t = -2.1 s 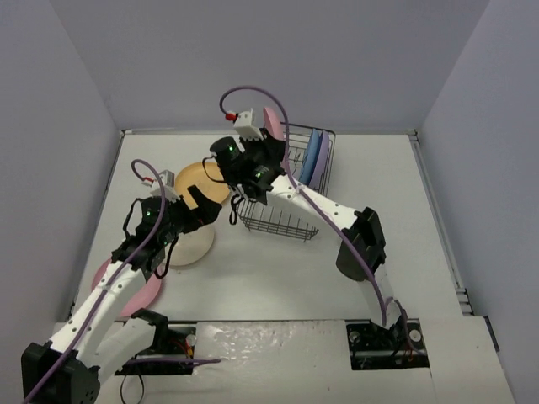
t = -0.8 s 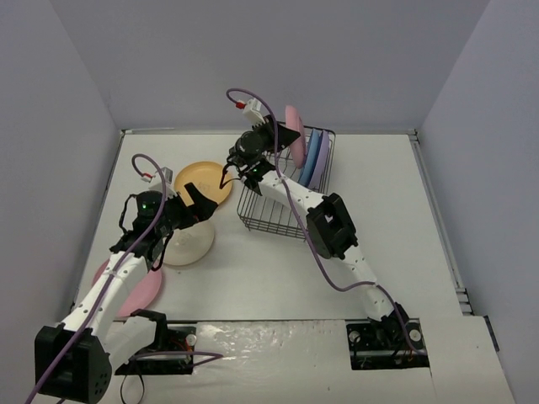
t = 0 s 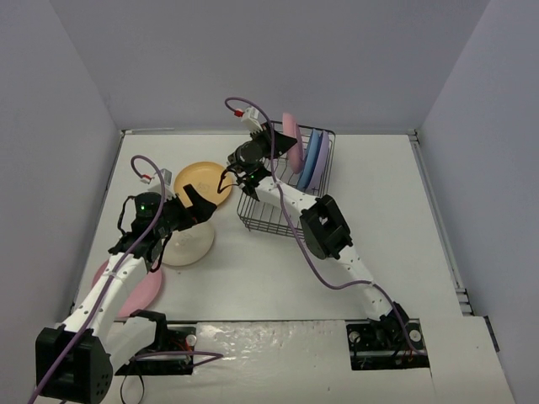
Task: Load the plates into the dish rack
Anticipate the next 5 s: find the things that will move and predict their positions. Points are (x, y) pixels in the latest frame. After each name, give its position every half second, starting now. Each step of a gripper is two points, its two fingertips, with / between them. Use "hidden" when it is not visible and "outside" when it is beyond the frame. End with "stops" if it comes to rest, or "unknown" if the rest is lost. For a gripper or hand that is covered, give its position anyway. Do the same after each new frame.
pink plate: (293, 143) (291, 151) (301, 157) stops
yellow plate: (203, 185) (203, 185) (203, 185) (203, 185) (203, 185) (203, 185) (203, 185) (203, 185) (200, 172) (195, 149) (216, 144)
robot's left gripper: (192, 213)/(215, 205) (192, 213)/(215, 205) (192, 213)/(215, 205) (192, 215)/(215, 207) (188, 212)/(213, 205) (176, 199)/(203, 191) (153, 201)/(177, 188) (165, 195)/(179, 188) (181, 182)/(183, 181) (168, 147)/(170, 147) (179, 153)/(180, 152)
robot's right gripper: (295, 139)/(296, 139) (293, 147)/(294, 146) (289, 153)/(299, 146) (290, 143)/(303, 131) (261, 146)/(265, 118) (265, 141)/(291, 131) (314, 147)/(343, 149) (338, 155)/(369, 162) (348, 160)/(381, 169) (332, 166)/(364, 166) (273, 163)/(300, 156)

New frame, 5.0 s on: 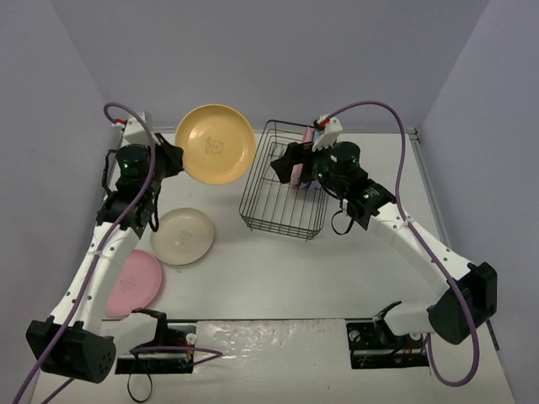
yellow plate: (216, 144) (231, 159) (233, 152) (264, 125) (284, 115) (283, 130) (296, 125) (294, 132) (294, 136) (291, 146) (294, 155)
robot's left gripper: (176, 151)/(177, 150) (198, 162)/(199, 161) (196, 164)/(197, 163) (179, 175)/(206, 165) (153, 185)/(180, 171) (147, 194)/(174, 179) stops
robot's right gripper: (274, 164)/(302, 157) (252, 163)/(272, 159) (261, 157)/(263, 156) (289, 135)/(292, 136) (291, 130)/(293, 130) (285, 132)/(287, 132) (303, 124)/(305, 124) (297, 134)/(299, 134) (297, 137)/(299, 137) (293, 143)/(298, 143) (287, 143)/(303, 142)

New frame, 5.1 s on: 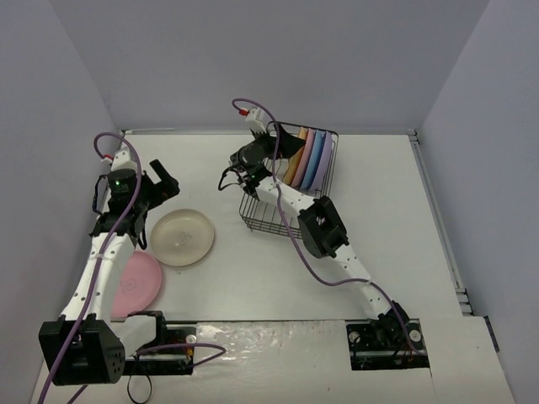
cream plate: (183, 237) (183, 237) (183, 237) (183, 237) (183, 237) (185, 234) (188, 230) (191, 210) (199, 174) (228, 181) (242, 167)
robot's left gripper: (149, 195)/(175, 181) (153, 196)/(181, 184) (143, 211)/(170, 194) (150, 261)/(173, 239) (170, 275)/(193, 254) (172, 272)/(188, 250) (177, 256)/(178, 254) (162, 229)/(162, 227) (172, 192)/(174, 191) (197, 195)/(199, 194) (192, 195)/(202, 191)
robot's right gripper: (286, 141)/(303, 141) (277, 131)/(293, 118) (243, 130)/(269, 113) (269, 171)/(296, 169) (296, 171)/(326, 175) (322, 164)/(353, 172) (331, 165)/(361, 175) (319, 170)/(350, 173) (259, 191)/(286, 180) (250, 182)/(270, 175) (263, 172)/(264, 172)

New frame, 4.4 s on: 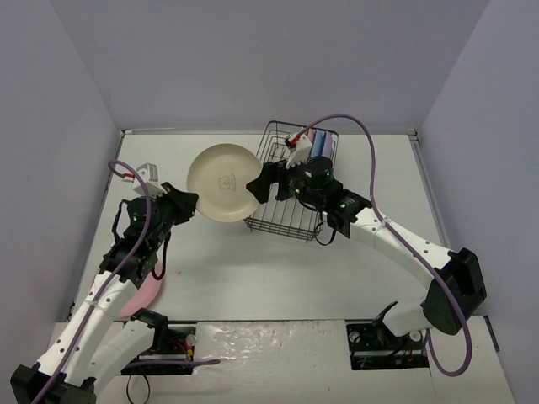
cream plate: (226, 183) (240, 169) (262, 145) (286, 119) (282, 126) (281, 134) (285, 136) (289, 132) (287, 140) (287, 150) (289, 155)
robot's left gripper: (194, 195)/(195, 194) (196, 194)/(198, 194) (179, 196)/(206, 184) (162, 201)/(191, 186) (164, 205)/(191, 190) (158, 207)/(184, 192) (160, 208)/(185, 193) (160, 208)/(186, 193) (164, 210)/(190, 195) stops
robot's right gripper: (248, 186)/(271, 176) (260, 174)/(262, 174) (290, 140)/(292, 140) (300, 130)/(302, 130) (287, 125)/(289, 125) (285, 129)/(286, 129) (287, 133)/(288, 133) (291, 130)/(292, 130) (292, 133)/(293, 133) (286, 142)/(290, 142) (281, 144)/(297, 142)

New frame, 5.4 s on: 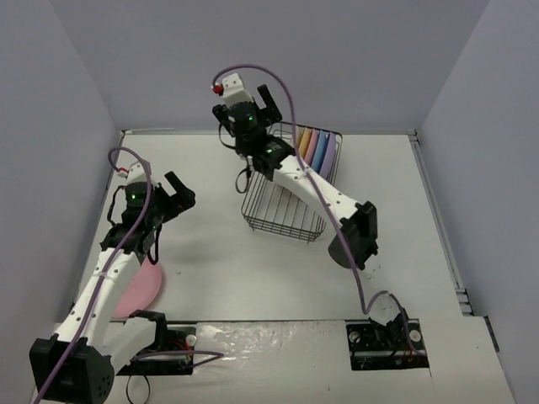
large pink plate: (126, 284) (126, 284) (126, 284) (127, 284) (138, 267) (161, 222) (182, 195) (191, 181) (196, 174) (218, 155) (258, 112)
robot's left gripper: (167, 206)/(193, 192) (141, 240)/(167, 218) (143, 276)/(168, 255) (153, 275)/(163, 268) (163, 257)/(165, 256) (180, 204)/(182, 203) (190, 168)/(191, 166) (197, 165)/(198, 163) (194, 164)/(195, 163) (192, 172)/(211, 149) (162, 184)/(191, 166)
robot's right gripper: (243, 115)/(272, 101) (244, 193)/(264, 177) (266, 200)/(291, 188) (276, 190)/(302, 182) (281, 188)/(308, 183) (250, 210)/(275, 193) (218, 225)/(243, 203) (209, 205)/(228, 191) (219, 189)/(223, 187) (240, 178)/(244, 178) (285, 134)/(288, 136)

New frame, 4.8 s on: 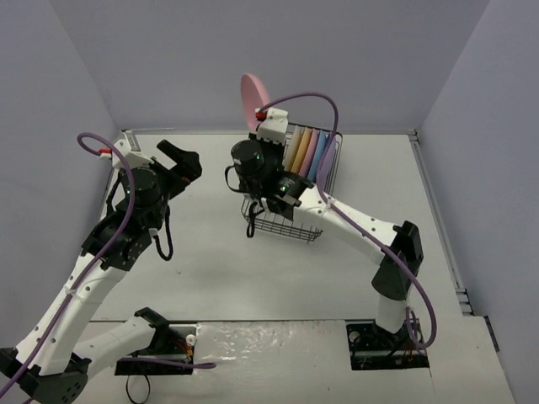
large pink plate: (256, 110) (262, 114) (268, 118) (269, 124) (266, 129) (265, 135) (268, 135) (273, 129) (277, 133) (273, 139) (269, 142)
robot's left gripper: (169, 173)/(196, 154) (153, 193)/(183, 175) (144, 202)/(171, 183) (152, 203)/(177, 185) stops
robot's right gripper: (273, 139)/(276, 140) (273, 144)/(276, 144) (275, 141)/(277, 141) (277, 138)/(279, 138) (274, 144)/(276, 144) (275, 148)/(277, 148) (278, 149)/(280, 149) (282, 141)/(285, 141) (288, 143)/(290, 144) (282, 152)/(284, 152) (271, 157)/(277, 157)

